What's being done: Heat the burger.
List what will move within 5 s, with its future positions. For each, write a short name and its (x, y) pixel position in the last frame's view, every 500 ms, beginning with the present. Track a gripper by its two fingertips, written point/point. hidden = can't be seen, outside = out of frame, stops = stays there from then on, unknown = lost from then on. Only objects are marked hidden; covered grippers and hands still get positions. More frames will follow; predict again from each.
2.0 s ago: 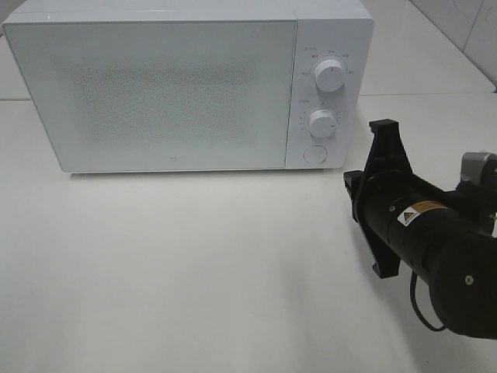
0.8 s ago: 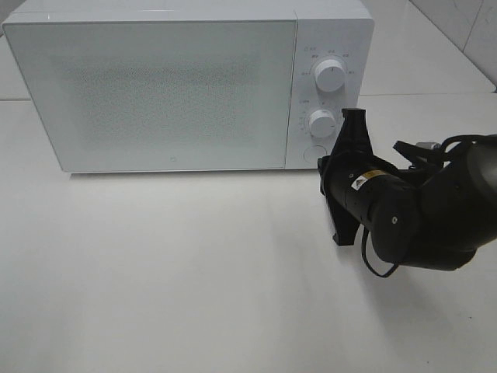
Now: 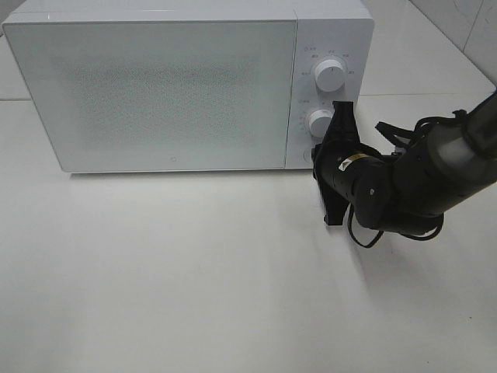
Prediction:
white microwave door: (161, 97) (161, 97) (161, 97) (160, 101) (134, 130) (86, 171) (49, 186) (42, 189) stops
right gripper: (316, 151)/(316, 157) (314, 151)/(314, 158) (313, 151)/(313, 157) (312, 150)/(312, 156) (311, 150)/(311, 156) (311, 149)/(311, 155) (314, 147)/(314, 153) (306, 153)/(307, 159) (295, 158)/(297, 164) (287, 158)/(290, 166) (359, 173)/(354, 182)

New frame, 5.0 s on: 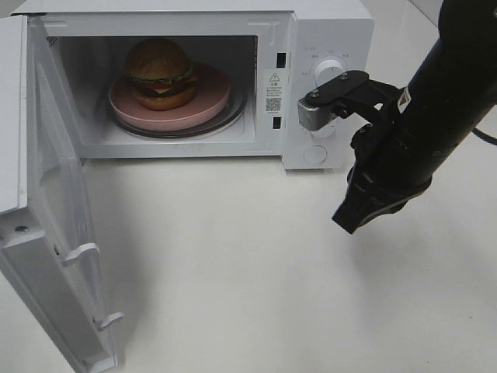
pink plate: (169, 97) (169, 97) (169, 97) (169, 97) (169, 97) (169, 97) (169, 97) (169, 97) (173, 101) (177, 104) (181, 104)
burger: (161, 75) (161, 75) (161, 75) (161, 75) (161, 75) (161, 75) (161, 75) (161, 75) (164, 76) (170, 78) (174, 79)
right gripper: (359, 173)/(354, 182) (368, 177)/(357, 185) (330, 105)/(318, 152) (289, 105)/(282, 154) (249, 105)/(246, 157) (208, 105)/(210, 160) (202, 102)/(201, 157) (195, 100)/(193, 154) (197, 112)/(195, 142) (200, 123)/(200, 134) (203, 124)/(202, 133)

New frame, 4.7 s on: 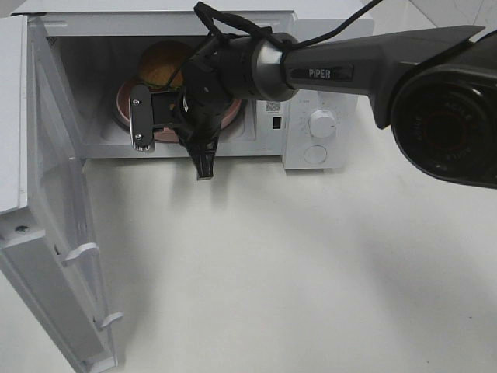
pink plate: (179, 104) (183, 104) (187, 113) (189, 121) (191, 128) (196, 134) (212, 134) (235, 129) (269, 131) (328, 147) (408, 150)
burger: (172, 78) (175, 79) (178, 87) (177, 93) (178, 98) (183, 103) (202, 98) (230, 87) (265, 85) (321, 100) (388, 100)
right gripper: (202, 124)/(201, 134) (203, 123)/(202, 132) (210, 132)/(209, 141) (213, 143)/(212, 153) (220, 151)/(219, 160) (232, 156)/(231, 166) (256, 156)/(255, 166) (288, 151)/(287, 161) (330, 153)/(329, 164) (394, 173)/(393, 184) (461, 173)/(461, 185)

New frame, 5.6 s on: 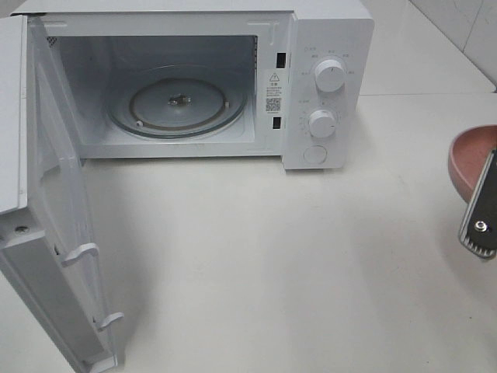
pink plate: (495, 175) hidden hidden (495, 268) stops
right gripper: outside (495, 260)/(495, 270) (495, 268)/(495, 278) (495, 281)/(495, 290) (491, 288)/(487, 299) (489, 285)/(471, 304) (488, 272)/(465, 295) (487, 257)/(462, 281) (487, 243)/(465, 267) (495, 233)/(491, 253) outside

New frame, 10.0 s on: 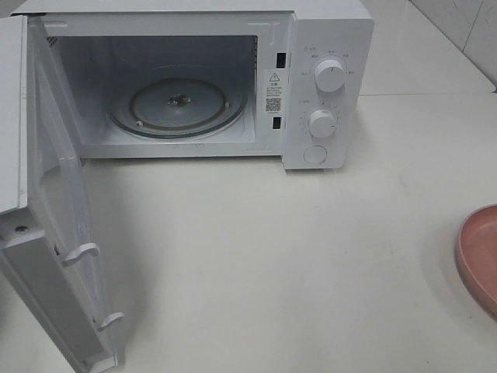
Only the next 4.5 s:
white microwave door: (42, 189) (42, 189) (43, 189) (109, 161) (131, 136) (152, 112) (160, 100) stops
left gripper: outside outside outside (69, 138)/(72, 176) (118, 111)/(131, 144) (166, 84)/(190, 111) (205, 76)/(233, 100) (237, 81)/(265, 104) (242, 116)/(259, 145) (241, 159)/(245, 194)

